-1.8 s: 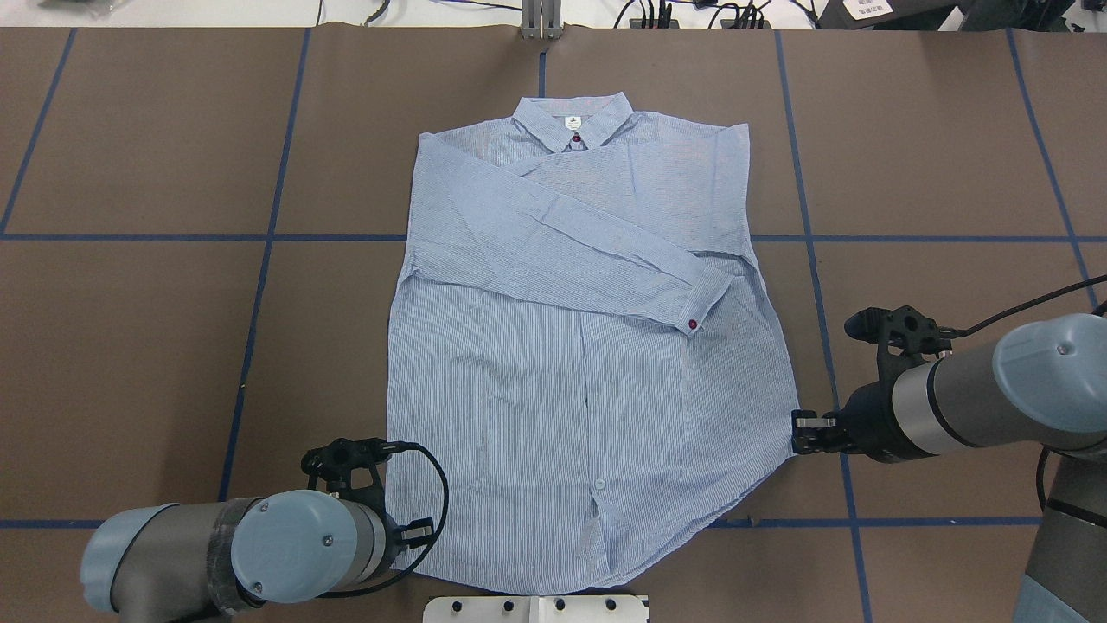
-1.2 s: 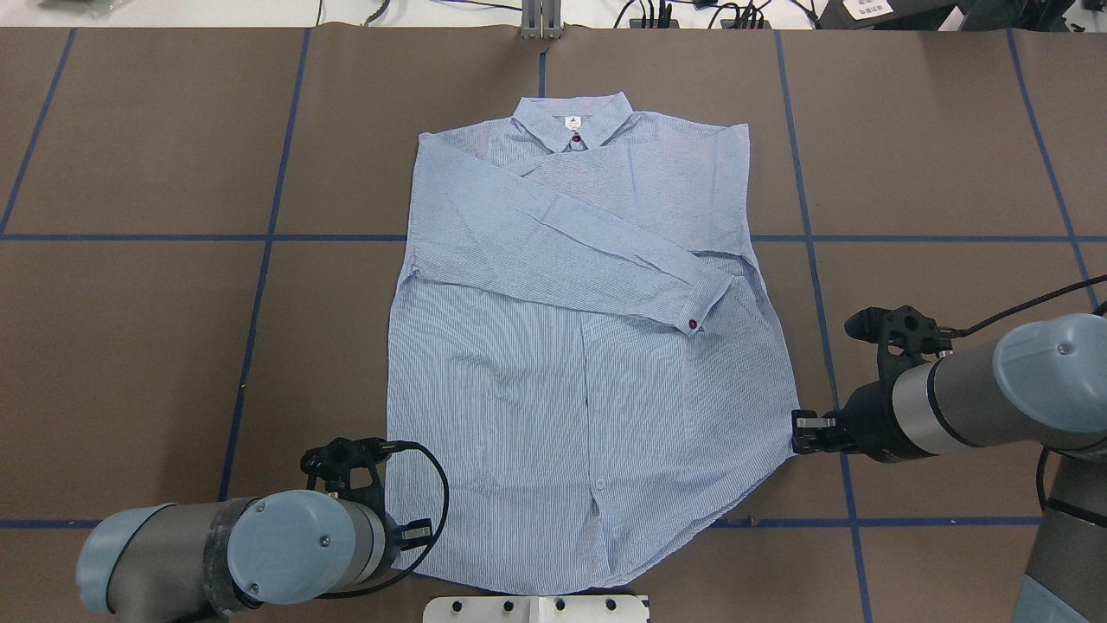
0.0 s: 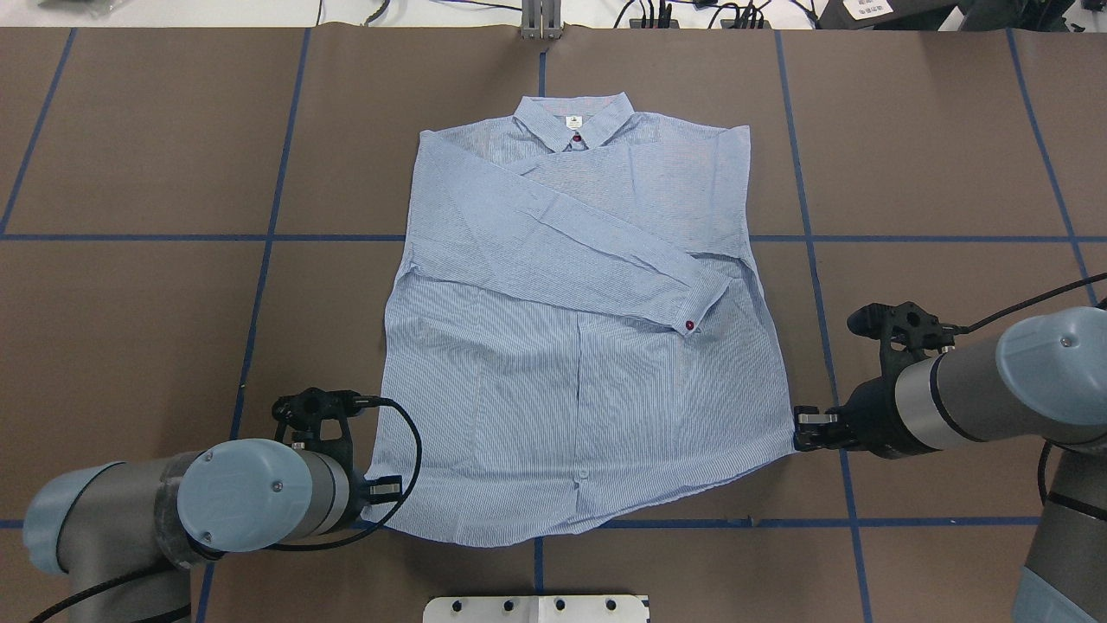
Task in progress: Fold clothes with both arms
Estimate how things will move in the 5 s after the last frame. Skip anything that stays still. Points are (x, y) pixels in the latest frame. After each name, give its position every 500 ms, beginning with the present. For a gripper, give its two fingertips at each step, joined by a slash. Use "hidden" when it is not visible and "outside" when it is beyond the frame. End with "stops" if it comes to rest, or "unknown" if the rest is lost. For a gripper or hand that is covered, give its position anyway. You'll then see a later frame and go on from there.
light blue striped shirt: (579, 334) (579, 334) (579, 336) (578, 333) (577, 339) (576, 348) (574, 356) (573, 375) (572, 393) (571, 412) (565, 365)
robot's left gripper: (368, 494)/(369, 494) (361, 489)/(362, 489) (364, 500)/(365, 500) (353, 503)/(354, 503) (354, 503)/(355, 503) (356, 504)/(357, 504) (336, 522)/(337, 522) (315, 550)/(317, 550) (310, 590)/(312, 590) (321, 576)/(322, 576) (312, 467)/(313, 467)
robot's right gripper: (797, 441)/(799, 442) (802, 441)/(803, 441) (807, 439)/(809, 439) (830, 439)/(831, 439) (832, 436)/(834, 436) (831, 434)/(833, 435) (839, 460)/(841, 461) (862, 510)/(863, 510) (869, 541)/(870, 541) (868, 498)/(870, 498) (854, 422)/(855, 422)

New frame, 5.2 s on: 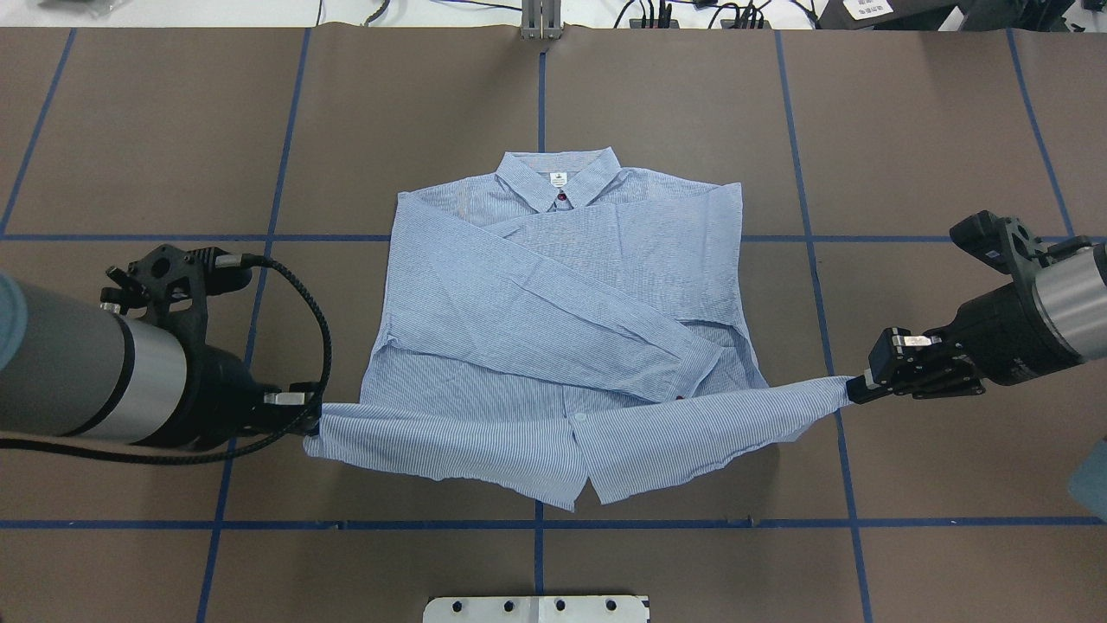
light blue striped shirt: (564, 344) (568, 318) (572, 294) (571, 287) (570, 283) stops
robot's left gripper: (316, 422)/(317, 422) (349, 333)/(350, 333) (348, 257)/(349, 257) (368, 213)/(369, 213) (371, 196)/(372, 195) (364, 183)/(365, 183) (364, 178)/(365, 178) (365, 178)/(366, 178) (365, 178)/(366, 177) (367, 177)/(368, 177) (357, 180)/(375, 175)
robot's right gripper: (849, 393)/(850, 393) (828, 320)/(830, 320) (813, 250)/(815, 251) (779, 185)/(780, 186) (767, 167)/(769, 168) (766, 163)/(767, 163) (764, 162)/(766, 163) (769, 167)/(770, 168) (764, 165)/(766, 166) (759, 166)/(761, 167) (744, 160)/(785, 182)

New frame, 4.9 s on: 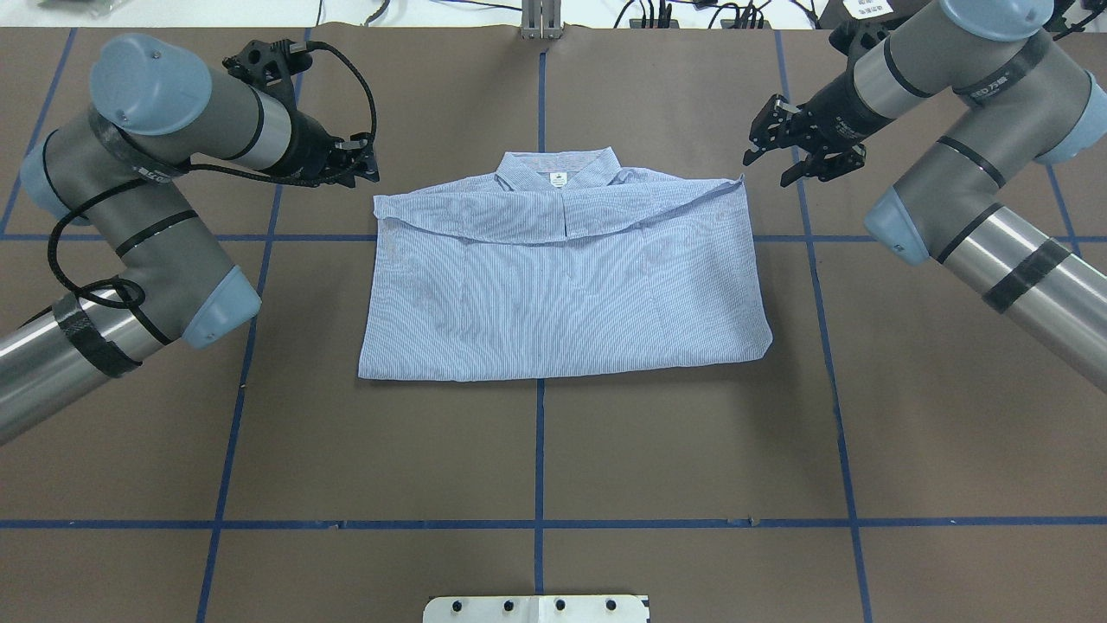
light blue striped shirt: (564, 277) (564, 277) (564, 277) (564, 277) (564, 277) (564, 277) (564, 277) (564, 277) (564, 278) (564, 279) (576, 296)
robot's left gripper: (357, 180)/(375, 175) (335, 180)/(391, 166) (337, 177)/(393, 163) (338, 175)/(395, 160) (339, 174)/(394, 158) (339, 175)/(393, 159) stops
robot's right gripper: (746, 162)/(779, 180) (736, 180)/(788, 207) (736, 267)/(790, 287) (741, 325)/(794, 341) (741, 335)/(776, 345) (741, 337)/(766, 345) (742, 337)/(765, 344) (743, 338)/(764, 344) (747, 333)/(764, 339) (757, 336)/(757, 336) (765, 411)/(765, 411)

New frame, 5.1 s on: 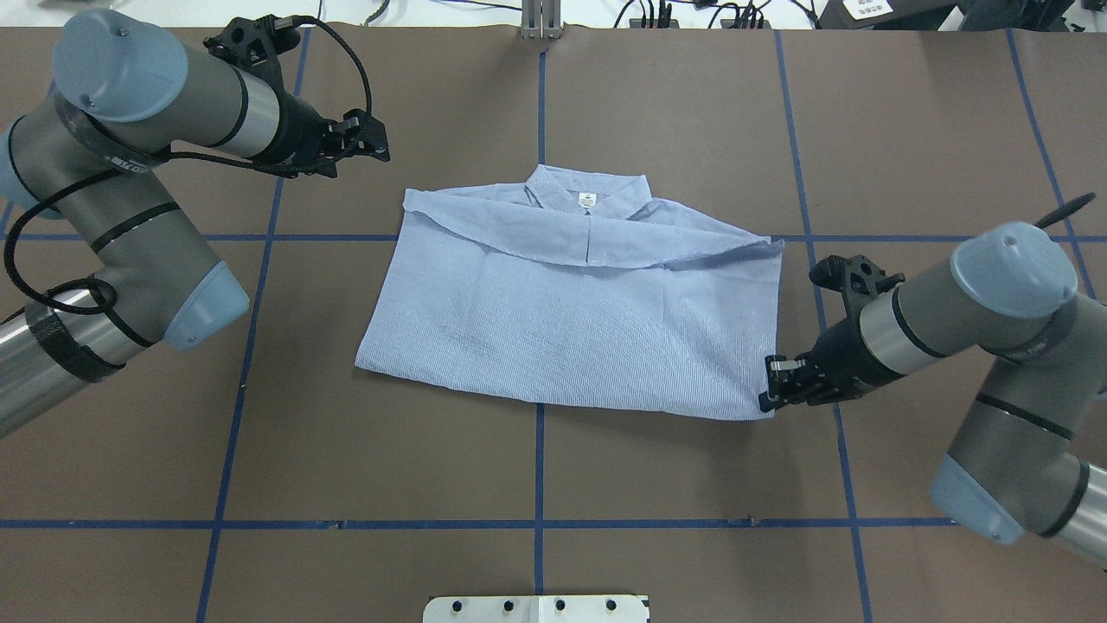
light blue striped shirt: (578, 298) (613, 351) (648, 404) (683, 457) (683, 457) (683, 457) (683, 457) (683, 457) (683, 457) (685, 456) (677, 442)
robot's left gripper: (337, 168)/(385, 153) (335, 167)/(383, 152) (333, 166)/(381, 151) (335, 181)/(388, 166) (377, 298)/(438, 277) (421, 418)/(481, 389) (425, 459)/(482, 431) (422, 451)/(472, 426) (426, 448)/(467, 427) (447, 440)/(452, 437) (449, 395)/(450, 395)
robot's right gripper: (768, 425)/(769, 425) (804, 542)/(804, 542) outside (818, 615)/outside (828, 462)/(891, 488) (836, 363)/(891, 387) (830, 343)/(884, 368) (832, 340)/(886, 366) stops

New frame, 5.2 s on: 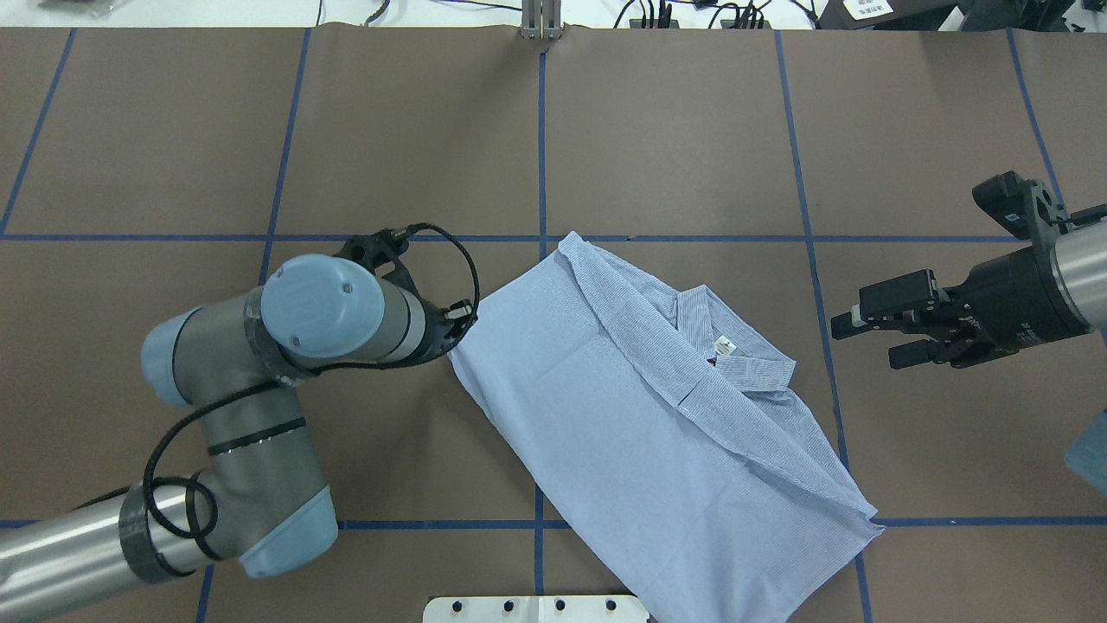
light blue striped shirt: (668, 431) (635, 394) (605, 358) (595, 339) (586, 319) (578, 301) stops
robot's left gripper: (449, 345)/(449, 345) (468, 232)/(468, 232) (469, 162)/(470, 162) (495, 120)/(496, 120) (493, 110)/(494, 110) (488, 106)/(515, 96) (438, 135)/(493, 117) (361, 176)/(417, 158) (332, 185)/(393, 169) (334, 191)/(395, 175) (343, 202)/(403, 185)
robot's right gripper: (832, 331)/(886, 358) (834, 324)/(887, 351) (832, 320)/(885, 347) (828, 311)/(880, 338) (824, 305)/(876, 333) (819, 300)/(872, 322) (756, 289)/(817, 299) (664, 263)/(734, 258) (608, 253)/(672, 236) (578, 272)/(638, 251) (588, 288)/(645, 264)

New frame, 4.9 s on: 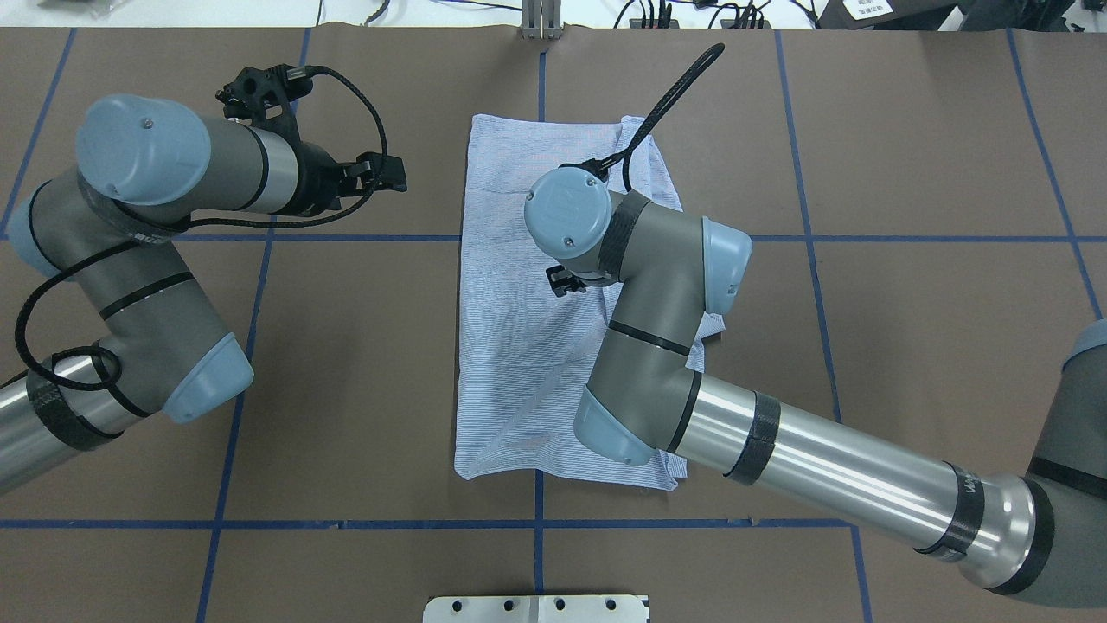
robot's left gripper: (342, 200)/(402, 183) (349, 211)/(409, 194) (353, 214)/(413, 198) (356, 214)/(416, 198) (363, 222)/(422, 204) (375, 232)/(435, 213) (381, 232)/(440, 212) (394, 257)/(455, 236) (432, 368)/(494, 347) (451, 442)/(508, 423) (454, 449)/(502, 433)
robot's right gripper: (586, 286)/(643, 262) (598, 296)/(654, 269) (599, 306)/(653, 278) (607, 306)/(661, 277) (635, 296)/(689, 267) (713, 290)/(769, 256) (753, 281)/(811, 247) (716, 281)/(778, 252) (701, 304)/(771, 284) (687, 317)/(759, 304) (684, 321)/(757, 308)

